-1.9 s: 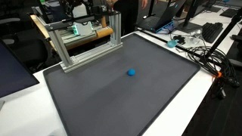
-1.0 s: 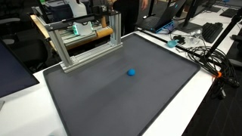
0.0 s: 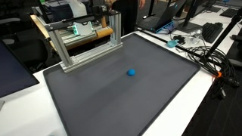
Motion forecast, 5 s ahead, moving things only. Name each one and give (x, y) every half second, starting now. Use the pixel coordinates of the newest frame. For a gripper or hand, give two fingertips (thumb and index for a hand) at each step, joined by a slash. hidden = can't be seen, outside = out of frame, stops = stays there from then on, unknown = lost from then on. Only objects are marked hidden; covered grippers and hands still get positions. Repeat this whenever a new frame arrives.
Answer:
wooden roller with handle: (104, 28) (104, 28) (104, 28) (104, 28) (104, 28) (104, 28) (104, 28) (104, 28) (104, 28) (108, 25) (117, 18)
gripper: outside outside (100, 0)/outside (98, 5)/(111, 4) (97, 8)/(110, 7) (96, 11)/(108, 10) (96, 12)/(108, 10) (97, 13)/(107, 11) (99, 13)/(105, 12) (101, 10)/(107, 8) outside

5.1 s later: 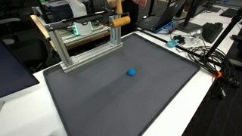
wooden roller with handle: (120, 16) (132, 23) (132, 27) (133, 35) (134, 47) (134, 56) (134, 60) (134, 63) (133, 63) (135, 64) (135, 65)
human hand on the left: (138, 1)/(138, 4) (138, 6)/(139, 12) outside outside outside outside outside outside outside outside (128, 0)/(127, 3)
gripper: outside (127, 2)/(134, 1) (128, 7)/(135, 5) (128, 15)/(135, 13) (131, 32)/(138, 29) (131, 42)/(138, 39) (131, 47)/(138, 45) (131, 51)/(138, 48) (131, 51)/(138, 49) (132, 52)/(139, 50) (133, 53)/(140, 51)

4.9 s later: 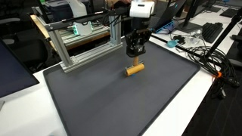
human hand on the left: (128, 0)/(127, 3) (128, 1)/(128, 4) (127, 1)/(127, 5) (126, 2)/(127, 6) (126, 2)/(126, 7) (124, 3)/(124, 8) (123, 4)/(123, 10) (122, 4)/(122, 10) (122, 4)/(122, 10) (124, 2)/(125, 7) (127, 0)/(127, 3)

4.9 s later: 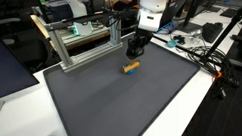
wooden roller with handle: (132, 64) (135, 65) (136, 66) (136, 65) (136, 63) (135, 61) (137, 59) (136, 61) (135, 63) (133, 66) (133, 66)
blue dough ball: (130, 71) (132, 72) (133, 73) (133, 73) (133, 71) (133, 70) (135, 68) (135, 69) (134, 71) (131, 73) (130, 74)
gripper: (133, 55)/(139, 52) (135, 55)/(141, 52) (136, 54)/(142, 52) (138, 54)/(143, 52) (134, 52)/(140, 49) (134, 49)/(140, 47) (136, 45)/(141, 43) (134, 49)/(139, 46) (134, 51)/(140, 49) (132, 54)/(138, 52) (133, 54)/(139, 52)

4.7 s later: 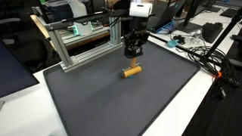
wooden roller with handle: (132, 67) (134, 66) (135, 66) (136, 65) (138, 64) (140, 63) (141, 62) (140, 55) (137, 45) (138, 42) (140, 42)
blue dough ball: (130, 74) (131, 74) (131, 74) (133, 73) (135, 71) stops
gripper: (131, 54)/(138, 52) (133, 53)/(139, 52) (136, 52)/(140, 51) (139, 51)/(143, 50) (142, 50)/(144, 47) (142, 49)/(144, 46) (143, 49)/(145, 45) (142, 41)/(146, 38) (134, 31)/(141, 28) (135, 28)/(143, 27) (136, 27)/(145, 25)

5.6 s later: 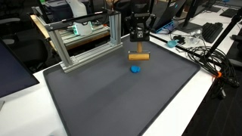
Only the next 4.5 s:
wooden roller with handle: (139, 52) (139, 56) (138, 60) (138, 63) stops
gripper: (135, 38)/(144, 38) (134, 44)/(142, 44) (134, 47)/(143, 48) (135, 50)/(143, 51) (135, 51)/(143, 52) stops

